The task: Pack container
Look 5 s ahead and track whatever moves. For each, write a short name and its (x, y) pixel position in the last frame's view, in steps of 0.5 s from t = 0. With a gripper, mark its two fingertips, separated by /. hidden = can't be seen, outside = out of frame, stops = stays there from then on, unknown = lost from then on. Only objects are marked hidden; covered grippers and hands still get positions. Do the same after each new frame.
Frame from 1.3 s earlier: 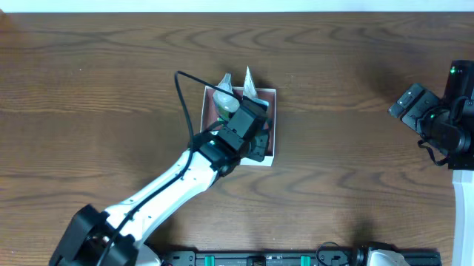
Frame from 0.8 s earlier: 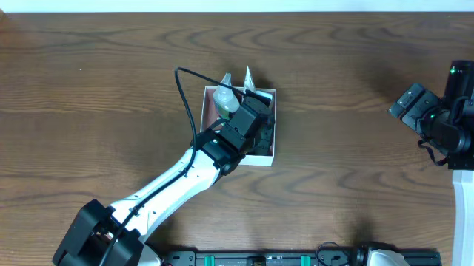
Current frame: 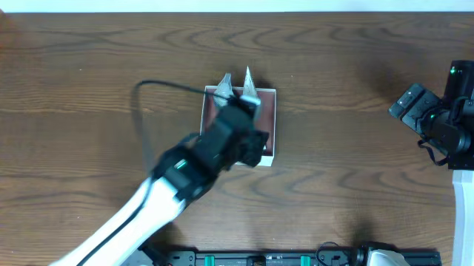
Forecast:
robot's left gripper: (247, 130)/(266, 136) (108, 135)/(145, 127) (78, 144)/(125, 126) (77, 144)/(125, 126) (77, 144)/(124, 126) (76, 144)/(124, 126) (76, 144)/(124, 126) (76, 144)/(124, 126) (68, 157)/(114, 136) (117, 182)/(151, 168) (127, 180)/(160, 168)
robot's right gripper: (404, 101)/(442, 132) (404, 101)/(441, 132) (404, 101)/(441, 132) (404, 101)/(442, 132) (405, 127)/(448, 148) (353, 171)/(393, 174) (342, 174)/(379, 175) stops

